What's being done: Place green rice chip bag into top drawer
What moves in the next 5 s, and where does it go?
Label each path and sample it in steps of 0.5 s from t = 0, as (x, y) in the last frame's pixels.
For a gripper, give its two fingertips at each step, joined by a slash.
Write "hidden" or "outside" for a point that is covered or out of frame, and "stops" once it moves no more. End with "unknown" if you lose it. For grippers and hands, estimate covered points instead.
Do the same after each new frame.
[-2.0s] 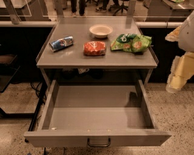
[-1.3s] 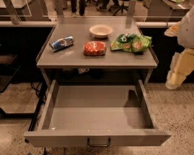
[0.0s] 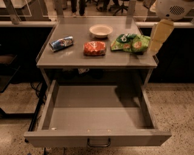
robot gripper: (151, 54)/(150, 10) (147, 50)/(147, 11) (140, 48)/(139, 16) (140, 51)/(140, 20) (140, 54)/(140, 24) (136, 55)/(138, 25) (134, 56)/(139, 27) (132, 58)/(138, 29) (130, 60)/(138, 30) (128, 59)/(135, 32) (129, 55)/(134, 35)

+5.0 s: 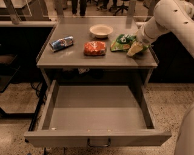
green rice chip bag: (131, 44) (130, 44) (129, 43) (129, 43) (133, 43) (134, 46) (136, 52) (137, 58) (138, 64) (135, 74) (124, 92)
robot gripper: (129, 55)/(134, 35) (129, 51)/(134, 37) (129, 49)/(133, 37) (129, 48)/(133, 37) (134, 46)/(137, 34) (135, 48)/(138, 36) (138, 54)/(141, 41) (139, 61)/(142, 48) (140, 67)/(143, 55) (138, 77)/(140, 65) (128, 95)/(128, 82)

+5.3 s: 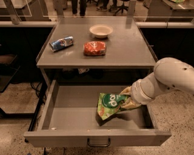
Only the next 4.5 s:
green rice chip bag: (117, 105) (118, 105) (114, 101) (110, 97) (108, 94) (109, 96) (109, 97) (109, 99) (108, 100) (108, 101)
robot gripper: (122, 107)/(120, 94) (122, 107)/(121, 94) (118, 105)/(118, 92) (114, 101)/(114, 90) (112, 98)/(113, 87) (112, 99)/(113, 89) (112, 100)/(113, 90) (114, 105)/(113, 87) (115, 111)/(114, 84) (116, 114)/(115, 82)

